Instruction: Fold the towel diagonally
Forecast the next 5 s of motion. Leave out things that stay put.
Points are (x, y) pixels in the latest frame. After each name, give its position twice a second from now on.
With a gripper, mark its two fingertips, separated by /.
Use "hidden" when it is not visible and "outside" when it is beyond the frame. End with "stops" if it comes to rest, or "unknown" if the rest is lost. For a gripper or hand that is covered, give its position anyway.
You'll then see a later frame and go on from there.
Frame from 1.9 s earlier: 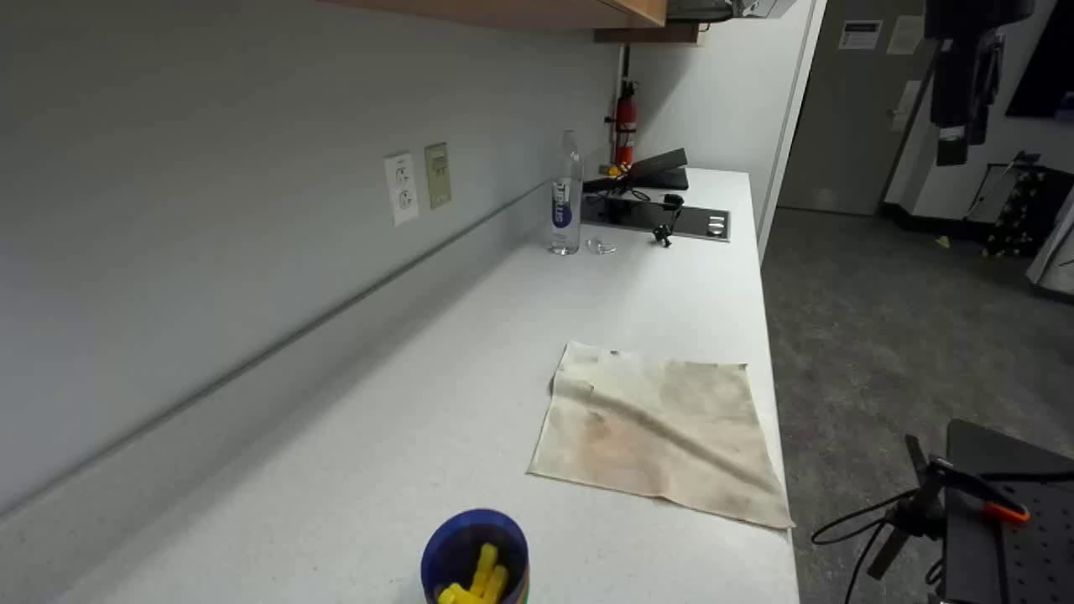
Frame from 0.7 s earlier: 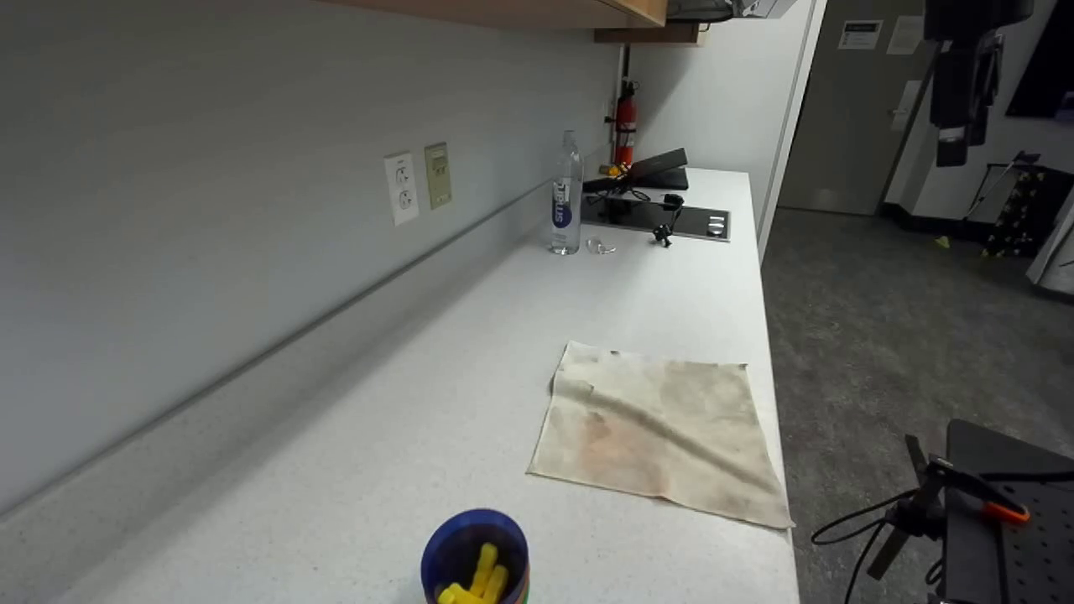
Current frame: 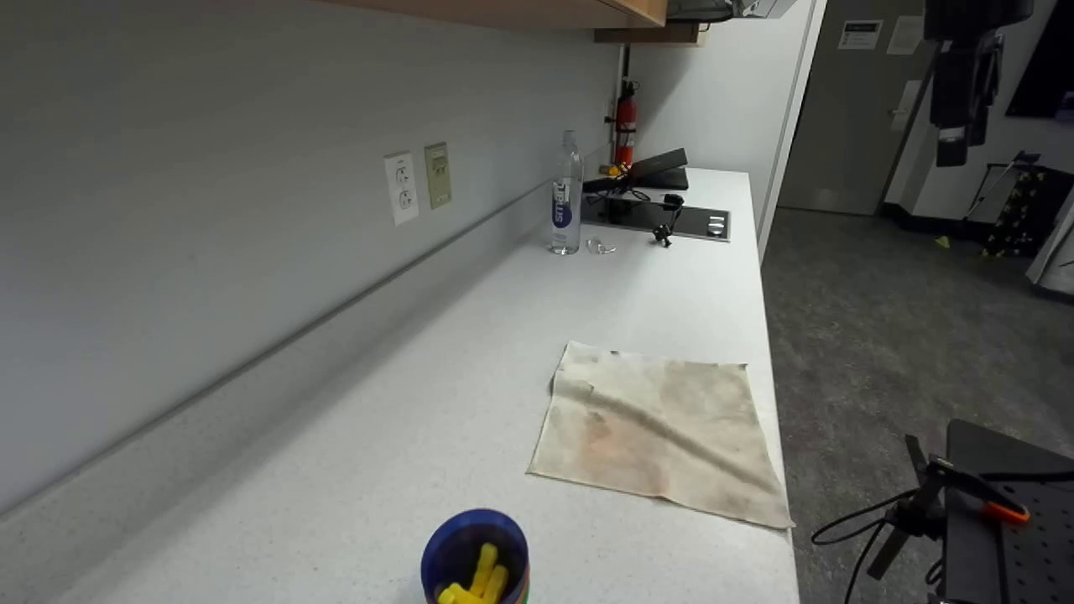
gripper: (972, 143)/(952, 163) (972, 143)/(952, 163) (972, 143)/(952, 163) (966, 147)/(947, 167) (913, 174)/(895, 193) (855, 233)/(834, 249) (846, 247)/(823, 265) (829, 277)/(804, 296) (789, 314)/(765, 331) (782, 328)/(758, 346) (780, 339)/(756, 358)

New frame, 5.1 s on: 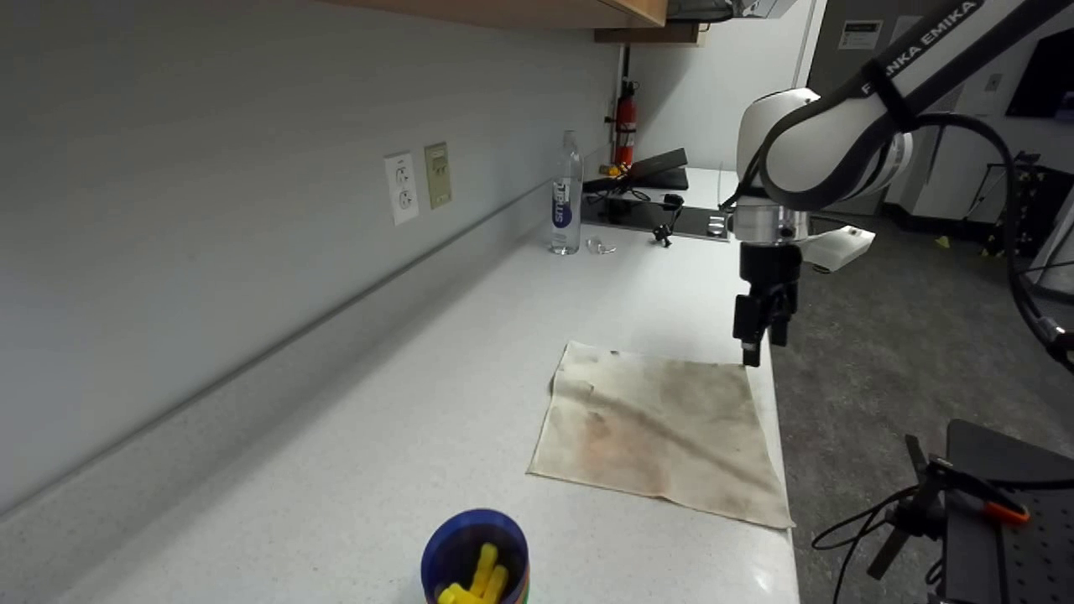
stained beige towel: (658, 430) (658, 430) (658, 430) (658, 429) (661, 427) (668, 424) (665, 422) (650, 431) (644, 438) stops
gripper: (779, 344)/(754, 363) (763, 363)/(737, 383) (752, 368)/(725, 382) (743, 371)/(725, 380) (732, 375)/(730, 376) (743, 367)/(742, 367) (705, 342)/(705, 343) (655, 365)/(654, 366) (611, 377)/(611, 378) (591, 395)/(591, 396) (598, 415)/(597, 416)

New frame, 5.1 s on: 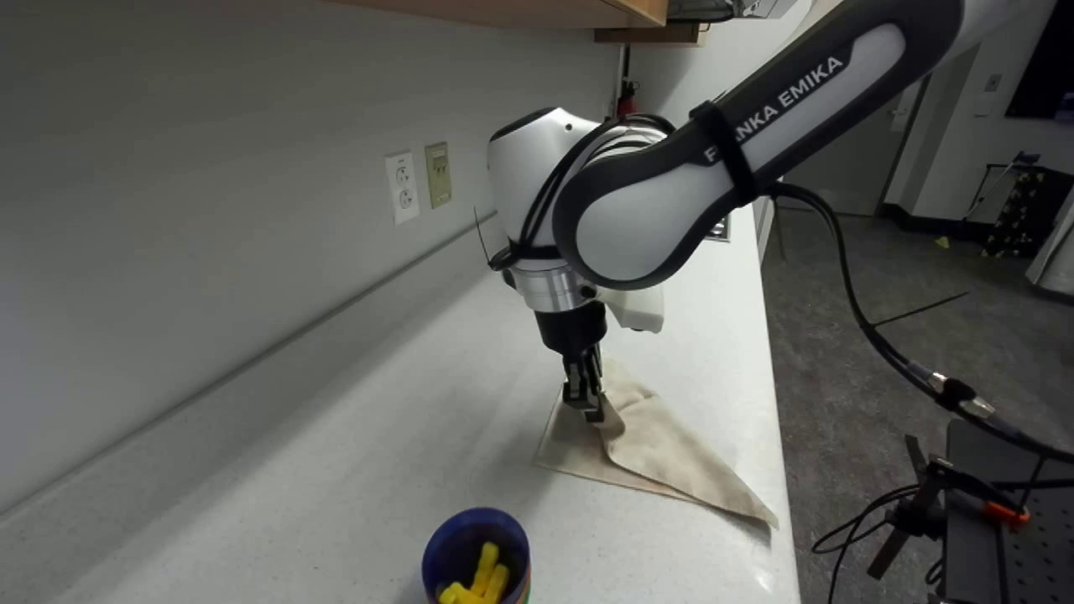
gripper: (596, 415)/(596, 416) (584, 407)/(583, 418) (587, 388)/(580, 426) (622, 372)/(616, 420) (678, 383)/(674, 429) (756, 426)/(758, 478) (784, 451)/(791, 510) (783, 448)/(793, 510) (771, 471)/(771, 529) (735, 484)/(720, 534) (734, 497)/(721, 529)

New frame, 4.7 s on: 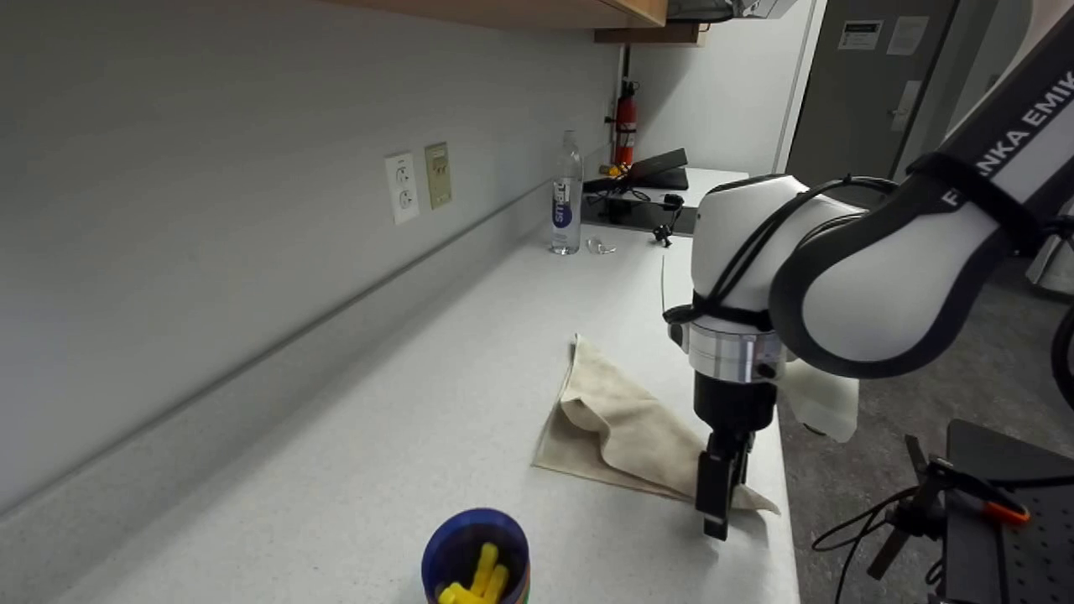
stained beige towel: (636, 440) (635, 438) (653, 453) (679, 469) (679, 464) (663, 452) (654, 448) (650, 444) stops
gripper: (734, 484)/(717, 532) (733, 503)/(723, 526) (750, 519)/(748, 523) (845, 552)/(845, 557) (785, 443)/(785, 447) (703, 394)/(701, 397) (674, 391)/(671, 394) (658, 382)/(655, 384) (664, 373)/(646, 386) (653, 349)/(608, 376) (640, 364)/(599, 397)

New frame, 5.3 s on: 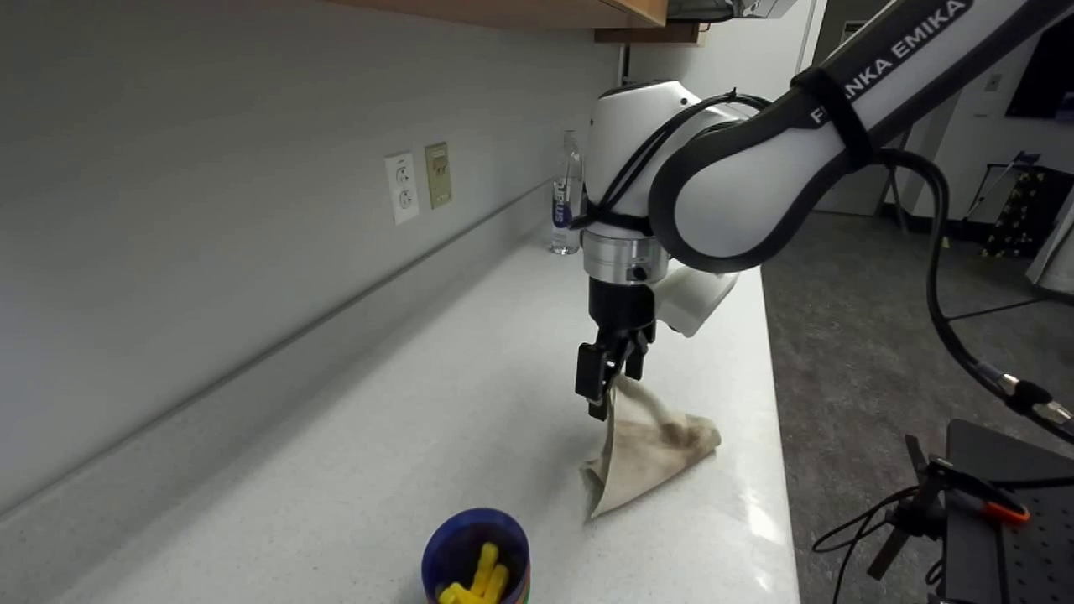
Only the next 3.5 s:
gripper: (632, 377)/(600, 413) (632, 377)/(604, 416) (632, 377)/(605, 415) (651, 350)/(628, 391) (655, 303)/(631, 344) (667, 269)/(640, 307) stops

